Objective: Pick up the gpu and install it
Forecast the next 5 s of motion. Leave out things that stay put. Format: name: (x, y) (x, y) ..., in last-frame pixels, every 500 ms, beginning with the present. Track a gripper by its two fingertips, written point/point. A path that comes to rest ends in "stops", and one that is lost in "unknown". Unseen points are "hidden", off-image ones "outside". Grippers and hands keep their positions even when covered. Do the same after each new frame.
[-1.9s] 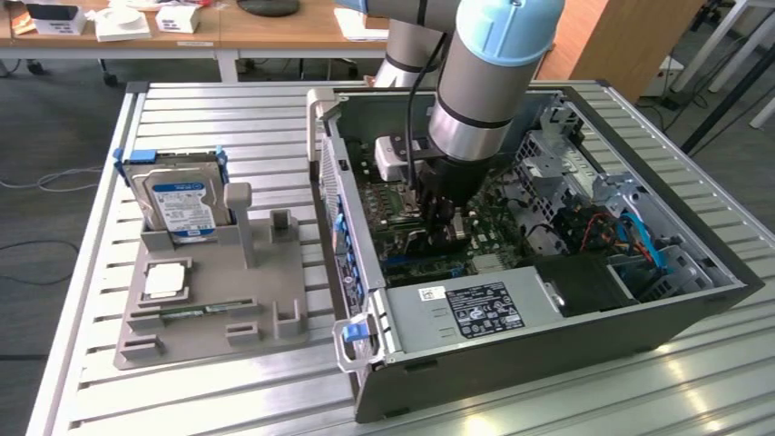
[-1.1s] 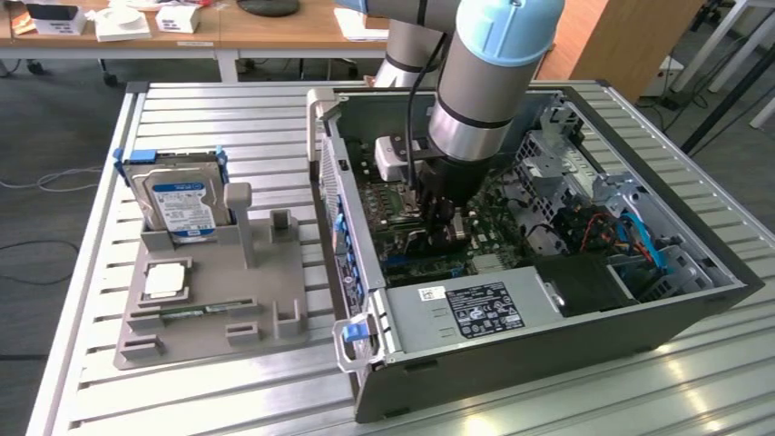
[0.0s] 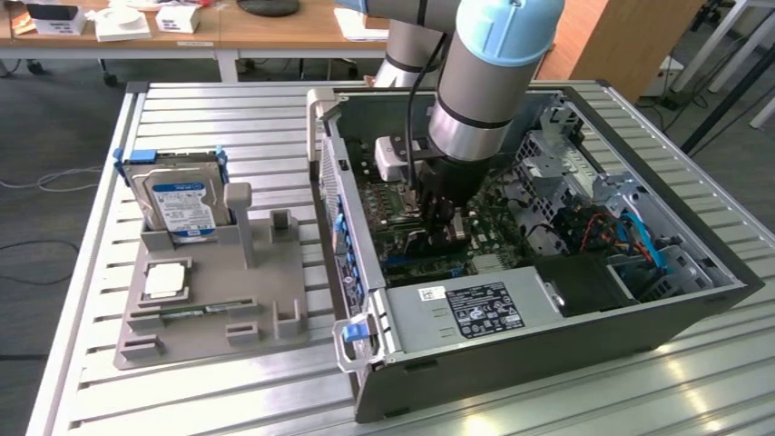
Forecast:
robot gripper: (436, 241)/(435, 235) (437, 246)/(433, 230) (437, 248)/(432, 228) (437, 248)/(432, 227) (437, 245)/(433, 223) (438, 241)/(434, 219) (439, 237)/(434, 215) (440, 233)/(435, 211) stops

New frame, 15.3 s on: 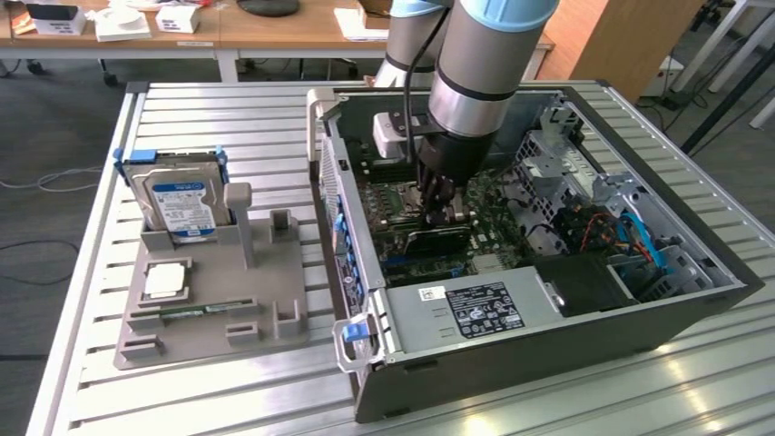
robot gripper: (427, 229)/(426, 223) (427, 229)/(426, 223) (427, 229)/(426, 223) (427, 228)/(426, 222) (427, 226)/(426, 220) (428, 223)/(427, 217) (429, 220)/(427, 214) (429, 218)/(428, 212) (430, 216)/(429, 210) stops

